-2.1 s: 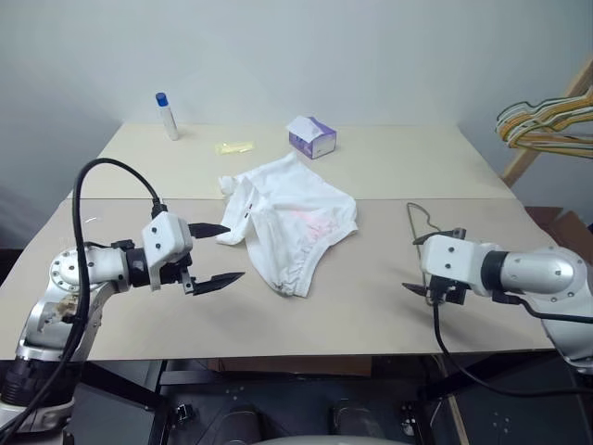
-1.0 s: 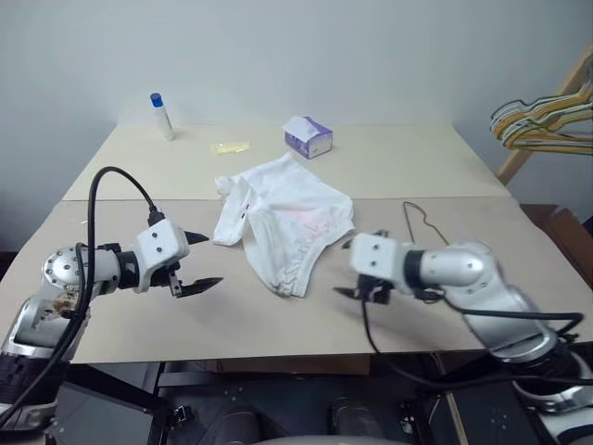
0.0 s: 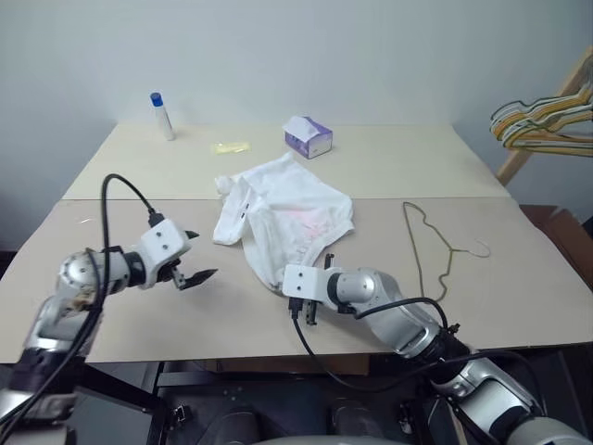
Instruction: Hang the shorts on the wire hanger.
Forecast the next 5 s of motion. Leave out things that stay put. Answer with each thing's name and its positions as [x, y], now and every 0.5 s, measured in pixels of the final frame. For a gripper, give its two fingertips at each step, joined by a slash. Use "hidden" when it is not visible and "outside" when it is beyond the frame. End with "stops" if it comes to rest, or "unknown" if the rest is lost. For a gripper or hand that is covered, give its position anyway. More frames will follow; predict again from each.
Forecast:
white shorts: [284, 220] [282, 219] [278, 220] [271, 218] [269, 240] [272, 263] [267, 269] [262, 270] [255, 273] stops
green wire hanger: [435, 249] [433, 248] [426, 248] [422, 244] [424, 245] [433, 248] [431, 248] [425, 246] [415, 244] [395, 217] [369, 174]
left gripper: [199, 235]/[219, 270] [221, 231]/[236, 258] [231, 238]/[236, 248] [204, 258]/[205, 262] [198, 304]/[198, 309] [191, 330]/[190, 344] [198, 282]/[198, 332] [234, 239]/[244, 289] [246, 239]/[256, 288] [262, 213]/[272, 249] [287, 171]/[294, 184]
right gripper: [284, 286]/[283, 290] [288, 288]/[286, 293] [293, 288]/[291, 293] [323, 267]/[322, 271] [339, 283]/[338, 287] [353, 303]/[355, 316] [375, 262]/[374, 302] [400, 233]/[375, 253] [397, 244]/[383, 252] [383, 233]/[378, 237] [365, 206]/[361, 210]

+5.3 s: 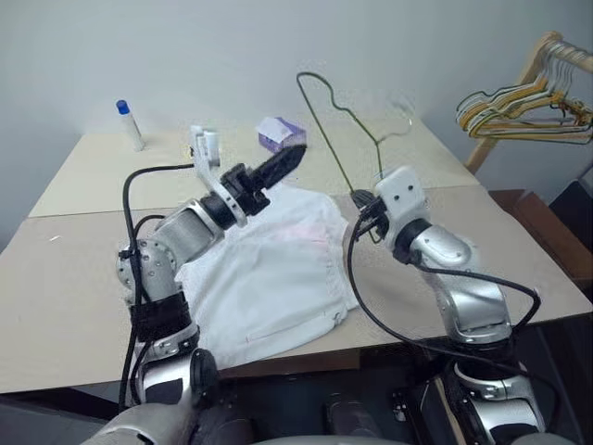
green wire hanger: [354, 148] [324, 141] [317, 144] [299, 133] [260, 122] [247, 98] [250, 101] [253, 104] [311, 153] [381, 214] [422, 263]
left gripper: [302, 146]/[307, 146] [305, 132]/[310, 132] [305, 138]/[309, 138] [289, 131]/[293, 131] [239, 127]/[244, 129] [221, 106]/[224, 108] [223, 108]/[227, 110] [225, 110]/[229, 112] [239, 152]/[246, 164] [254, 202]/[264, 229] [268, 237]/[278, 273]
right gripper: [354, 190]/[350, 194] [334, 193]/[330, 197] [329, 195]/[326, 198] [330, 188]/[311, 210] [355, 232]/[348, 249] [314, 221]/[309, 248] [305, 226]/[302, 242] [296, 232]/[294, 235] [343, 260]/[340, 263] [401, 294]/[399, 297] [437, 325]/[435, 328]

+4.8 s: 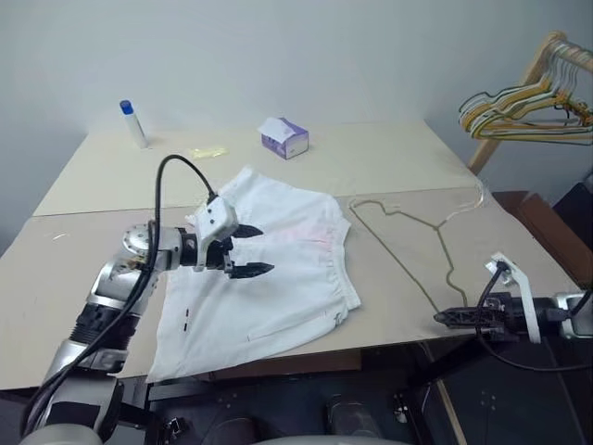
white shorts: [254, 275] [254, 275] [254, 275] [250, 275] [249, 275] [248, 275] [248, 275] [251, 273] [258, 267] [266, 261] [257, 263]
green wire hanger: [423, 250] [416, 269] [405, 267] [395, 259] [394, 263] [397, 263] [388, 259] [379, 248] [367, 227] [355, 206] [320, 197]
left gripper: [263, 233]/[275, 267] [269, 240]/[277, 275] [264, 245]/[273, 281] [262, 247]/[272, 283] [262, 249]/[272, 285] [262, 251]/[273, 286] [264, 255]/[274, 291] [264, 256]/[275, 292] [263, 253]/[274, 289] [262, 251]/[273, 286] [236, 192]/[248, 232]
right gripper: [435, 315]/[434, 318] [434, 330]/[432, 332] [424, 327]/[422, 331] [418, 318]/[416, 322] [423, 324]/[421, 327] [429, 324]/[427, 328] [419, 316]/[417, 320] [406, 303]/[404, 307] [387, 286]/[385, 289] [368, 268]/[366, 271] [356, 246]/[353, 249]

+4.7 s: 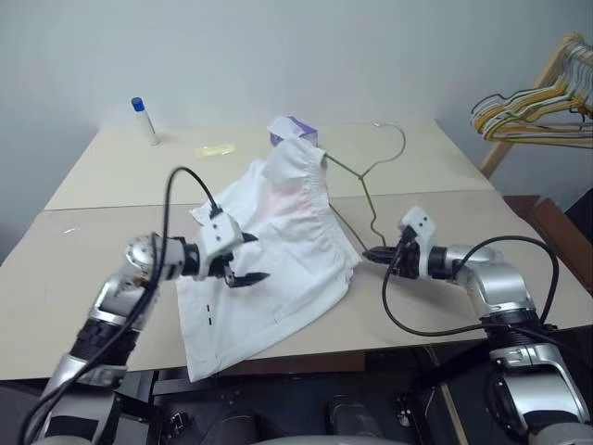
white shorts: [266, 257] [251, 267] [247, 271] [244, 273] [242, 275] [240, 273] [243, 272] [246, 270] [260, 264] [270, 263] [279, 262]
green wire hanger: [347, 193] [301, 201] [282, 208] [280, 210] [277, 213] [269, 198] [268, 191] [268, 183] [265, 181] [268, 185] [270, 189]
left gripper: [258, 239]/[271, 274] [221, 161]/[233, 204] [237, 176]/[233, 216] [235, 198]/[237, 215] [231, 204]/[234, 214] [226, 195]/[231, 204] [224, 189]/[229, 198] [222, 184]/[227, 193] [218, 182]/[224, 191] [221, 185]/[226, 193] [223, 188]/[228, 196]
right gripper: [364, 252]/[362, 255] [350, 241]/[348, 245] [337, 243]/[334, 247] [335, 245]/[332, 248] [331, 238]/[328, 247] [387, 197]/[369, 225] [367, 213]/[355, 232] [347, 229]/[341, 239] [344, 227]/[342, 230] [344, 215]/[342, 219] [345, 204]/[342, 208]

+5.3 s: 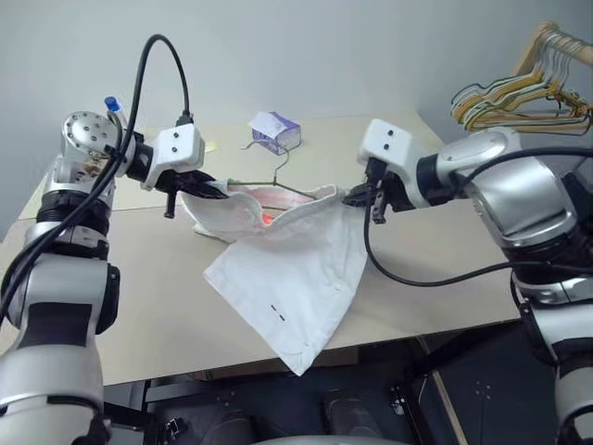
white shorts: [284, 261] [287, 261] [291, 262] [291, 262] [288, 262] [299, 247] [306, 237] [305, 238] [304, 239] [303, 238] [302, 235]
green wire hanger: [271, 191] [276, 191] [277, 192] [274, 191] [270, 192] [274, 188] [278, 186] [279, 186] [281, 185] [282, 184] [294, 178]
left gripper: [224, 189]/[229, 197] [227, 189]/[233, 197] [228, 188]/[233, 197] [224, 188]/[229, 197] [221, 188]/[226, 197] [226, 187]/[231, 196] [230, 188]/[236, 196] [231, 188]/[237, 196] [233, 187]/[239, 196] [233, 185]/[239, 193] [215, 96]/[236, 134]
right gripper: [345, 197]/[342, 201] [340, 197]/[335, 208] [340, 199]/[332, 218] [353, 205]/[342, 225] [356, 213]/[352, 221] [348, 191]/[345, 196] [338, 186]/[335, 193] [334, 182]/[330, 196] [330, 178]/[325, 199] [327, 190]/[322, 201] [337, 195]/[333, 201]

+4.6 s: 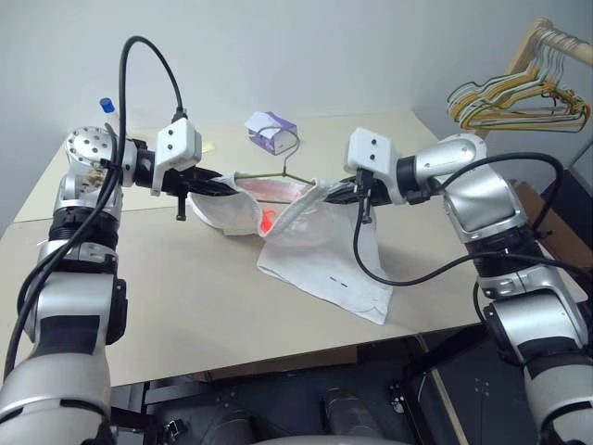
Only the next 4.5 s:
white shorts: [303, 238] [302, 234] [352, 230] [445, 213] [506, 212] [521, 220] [524, 222] [525, 223] [525, 226] [535, 248]
green wire hanger: [282, 184] [296, 176] [391, 170] [515, 154] hidden hidden hidden hidden hidden hidden
left gripper: [233, 184]/[239, 193] [210, 74]/[235, 120] [227, 99]/[249, 145] [245, 101]/[264, 152] [251, 106]/[271, 159] [251, 116]/[271, 168] [254, 119]/[272, 172] [254, 121]/[273, 172] [247, 127]/[268, 173] [222, 179]/[244, 213]
right gripper: [326, 193]/[322, 200] [339, 196]/[335, 201] [405, 200]/[402, 205] [479, 177]/[477, 183] outside outside outside outside [526, 61]/[584, 56] [425, 134]/[467, 117]

